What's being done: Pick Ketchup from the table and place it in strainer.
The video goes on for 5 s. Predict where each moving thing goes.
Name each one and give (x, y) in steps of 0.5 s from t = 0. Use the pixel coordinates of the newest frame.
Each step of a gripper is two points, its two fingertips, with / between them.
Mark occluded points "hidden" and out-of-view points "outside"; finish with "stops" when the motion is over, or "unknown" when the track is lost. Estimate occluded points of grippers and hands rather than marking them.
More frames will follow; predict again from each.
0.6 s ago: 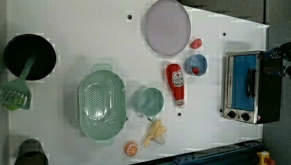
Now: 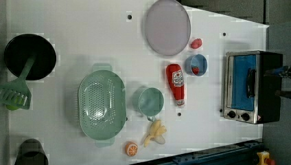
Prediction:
red ketchup bottle: (176, 83) (176, 83) (176, 83) (176, 83) (176, 83) (177, 81) (186, 81) (197, 80) (181, 90) (138, 102) (113, 104)
black robot gripper: (265, 73)/(276, 93) (226, 78)/(232, 87) (193, 82)/(196, 83) (180, 84)/(183, 85) (174, 87)/(178, 88) (175, 85)/(179, 86) (184, 85)/(188, 87) (195, 85)/(198, 88) (177, 95)/(181, 98) (133, 107)/(137, 110) (110, 106)/(115, 110)

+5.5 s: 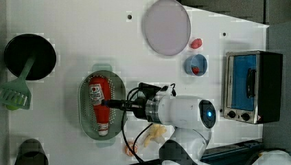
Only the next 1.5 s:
black robot gripper: (102, 103)/(107, 104) (131, 88)/(135, 90) (202, 66)/(216, 80) (266, 77)/(276, 98)

